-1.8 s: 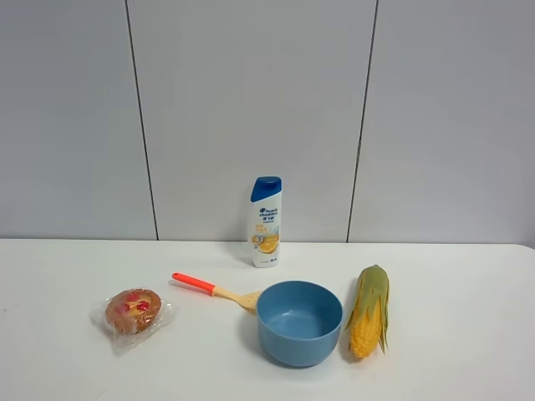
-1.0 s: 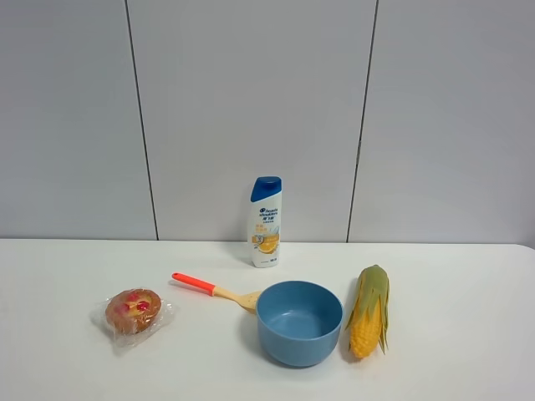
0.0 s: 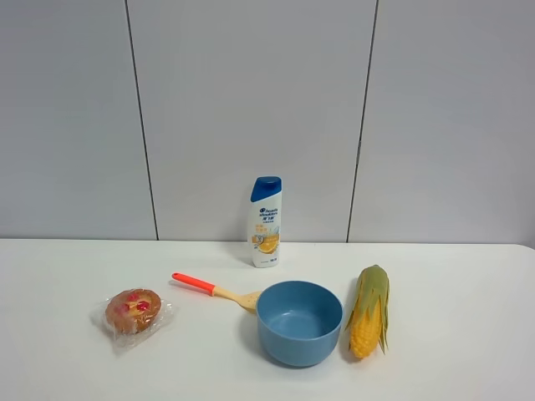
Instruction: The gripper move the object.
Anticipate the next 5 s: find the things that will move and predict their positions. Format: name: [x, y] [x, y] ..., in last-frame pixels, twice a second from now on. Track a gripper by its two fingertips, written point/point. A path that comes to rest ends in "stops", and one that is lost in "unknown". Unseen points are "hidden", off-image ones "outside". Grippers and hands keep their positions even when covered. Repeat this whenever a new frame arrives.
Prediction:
corn cob with green husk: [369, 312] [369, 312] [369, 312] [369, 312] [369, 312] [369, 312] [369, 312] [369, 312] [371, 313] [384, 288] [377, 199]
black robot gripper: outside outside outside [404, 166]/[483, 175] [371, 224]/[445, 228] [348, 269]/[415, 274] [337, 294]/[401, 303] [339, 304]/[402, 314] [349, 311]/[394, 314] [362, 290]/[400, 286] [350, 208]/[387, 197]

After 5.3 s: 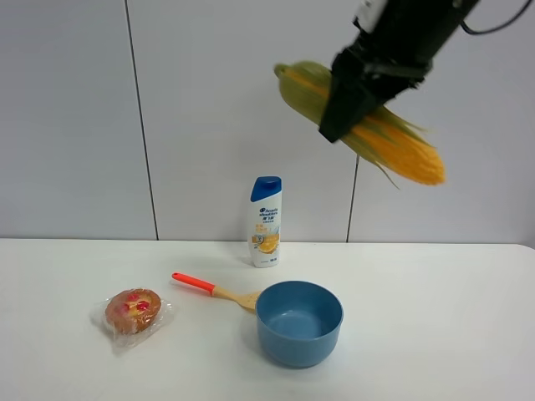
corn cob with green husk: [358, 124] [201, 144] [126, 281] [129, 338] [136, 346] [142, 353] stops
black robot gripper: [329, 139]/[361, 122] [184, 169]/[206, 149] [117, 310]/[132, 288] [127, 367]/[139, 339] [128, 375]/[140, 345] [129, 382]/[140, 351] [126, 392]/[147, 335] [98, 293]/[138, 240] outside outside [522, 129]/[533, 104]

